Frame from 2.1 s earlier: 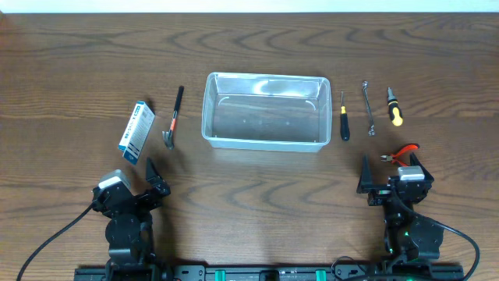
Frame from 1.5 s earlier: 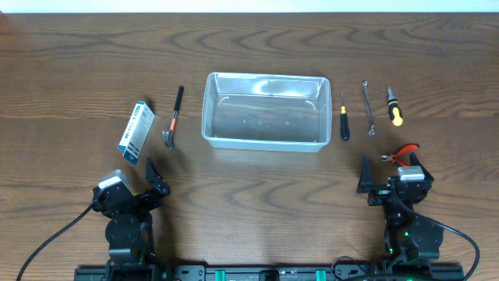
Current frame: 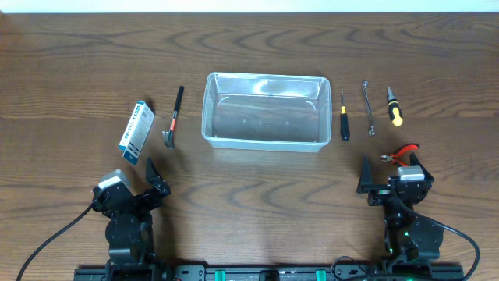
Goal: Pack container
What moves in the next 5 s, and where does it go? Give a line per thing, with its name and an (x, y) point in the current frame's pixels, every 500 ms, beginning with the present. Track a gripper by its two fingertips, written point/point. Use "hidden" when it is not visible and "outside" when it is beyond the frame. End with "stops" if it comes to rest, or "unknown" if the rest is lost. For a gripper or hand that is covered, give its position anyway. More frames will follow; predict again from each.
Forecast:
robot's right gripper: (365, 156)/(409, 154) (365, 156)/(409, 154) (367, 150)/(409, 150) (373, 78)/(417, 77) (367, 71)/(407, 68) (376, 86)/(398, 83) (373, 107)/(384, 104) (372, 101)/(385, 99) (369, 107)/(381, 105) (365, 114)/(375, 113) (369, 113)/(369, 113)

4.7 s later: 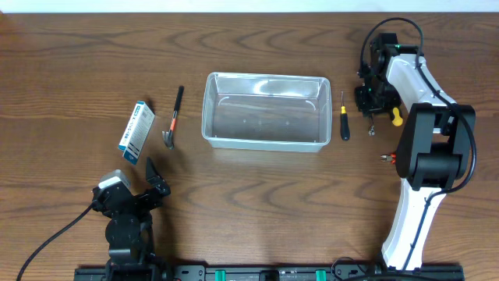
silver wrench: (368, 108) (368, 108) (359, 56) (316, 48) (269, 91) (266, 115) (266, 123) stops
robot's right gripper: (366, 114)/(373, 113) (369, 113)/(369, 113) (376, 58)/(376, 58) (293, 54)/(293, 54) (263, 96)/(263, 96) (269, 116)/(269, 116) (269, 131)/(272, 120) (264, 126)/(271, 108) (330, 66)/(360, 49) (416, 76)/(449, 75) (398, 97)/(428, 95)

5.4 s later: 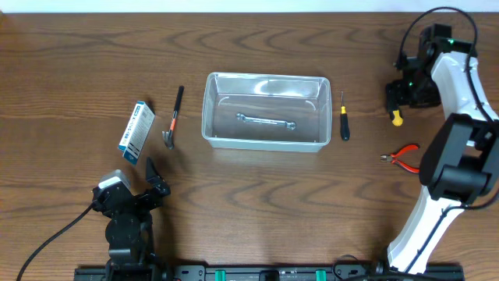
stubby yellow and black screwdriver: (395, 108) (394, 108) (394, 108) (395, 104) (377, 66) (317, 62) (274, 91) (267, 108) (269, 113) (274, 106) (278, 98)
robot's right gripper: (387, 109)/(414, 107) (382, 118)/(406, 116) (385, 117)/(400, 116) (389, 118)/(397, 117) (381, 71)/(390, 69) (307, 73)/(313, 65) (273, 101)/(275, 94) (272, 124)/(274, 117) (271, 126)/(277, 113) (267, 106)/(284, 82) (328, 73)/(364, 62)

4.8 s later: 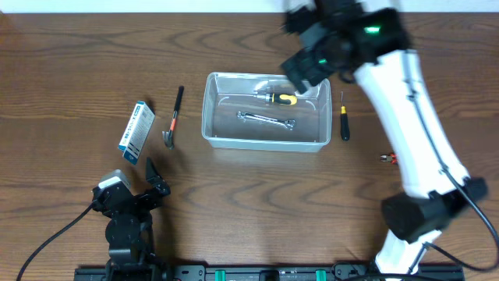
thin black-handled screwdriver: (344, 119) (344, 119) (344, 119) (344, 119) (344, 119) (344, 119) (344, 119) (344, 119) (344, 119) (346, 116) (356, 64)
robot's right gripper: (294, 74)/(330, 51) (357, 87)/(381, 84) (350, 116)/(364, 116) (344, 121)/(359, 122) (342, 115)/(357, 116) (342, 122)/(355, 124) (339, 127)/(351, 128) (340, 127)/(350, 128) (341, 128)/(349, 128) (344, 128)/(349, 129) (353, 72)/(358, 71)

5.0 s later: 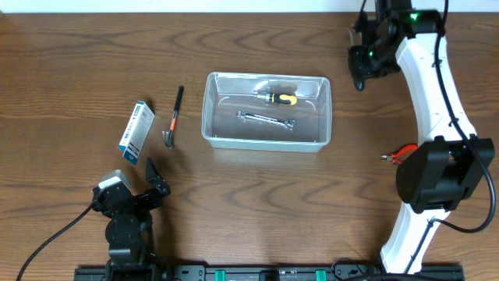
thin black-handled screwdriver: (356, 64) (290, 84) (259, 114) (263, 133) stops
robot's right gripper: (353, 72)/(358, 71) (294, 94)/(297, 90) (271, 120)/(272, 116) (276, 142)/(277, 138) (274, 141)/(276, 133) (268, 117)/(274, 108) (343, 69)/(377, 68) (398, 84)/(433, 99) (412, 108)/(447, 130) (404, 135)/(431, 163) (405, 137)/(422, 157)

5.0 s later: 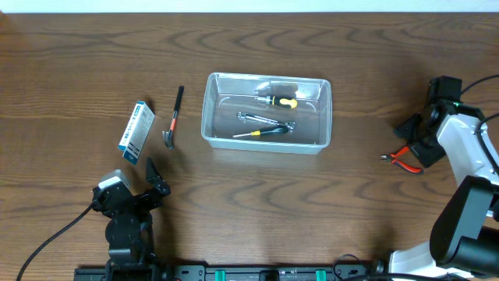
red-handled pliers: (403, 158) (403, 158) (403, 158) (403, 159) (403, 160) (402, 161) (402, 162) (402, 163) (402, 158) (397, 134) (391, 102)
robot's right gripper: (405, 137)/(422, 157) (402, 136)/(416, 158) (401, 135)/(412, 158) (397, 142)/(406, 161) (398, 146)/(403, 158) (404, 148)/(408, 160) (407, 149)/(410, 161) (409, 151)/(410, 156) (408, 147)/(408, 147) (401, 133)/(401, 134) (391, 85)/(392, 85)

